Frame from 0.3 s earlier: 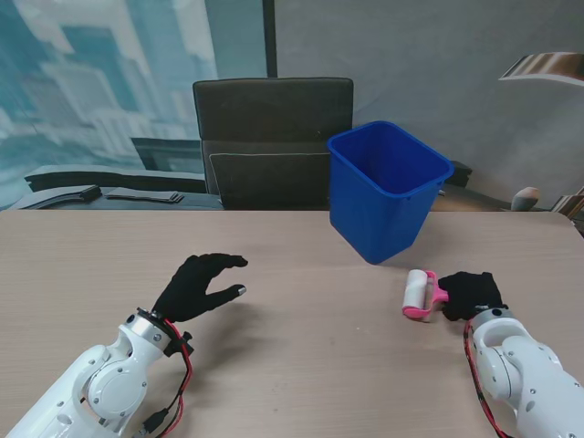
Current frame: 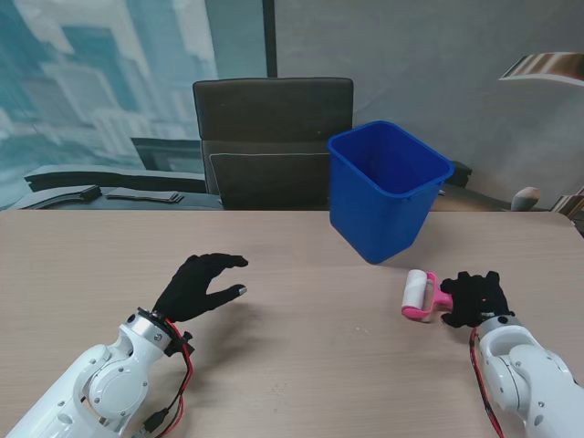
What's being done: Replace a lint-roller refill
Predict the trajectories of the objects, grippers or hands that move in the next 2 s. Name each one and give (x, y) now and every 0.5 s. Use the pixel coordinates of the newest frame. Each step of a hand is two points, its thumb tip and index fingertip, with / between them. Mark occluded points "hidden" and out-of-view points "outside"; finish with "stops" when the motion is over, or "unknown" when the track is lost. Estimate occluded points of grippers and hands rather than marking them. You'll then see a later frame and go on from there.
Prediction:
left robot hand: (244, 290)/(246, 263) (248, 279)/(249, 247) (254, 291)/(256, 257) (254, 297)/(256, 264) (255, 296)/(256, 263)
right robot hand: (443, 318)/(443, 287) (391, 294)/(392, 261) (338, 285)/(339, 255) (329, 288)/(328, 261) (329, 287)/(328, 260)

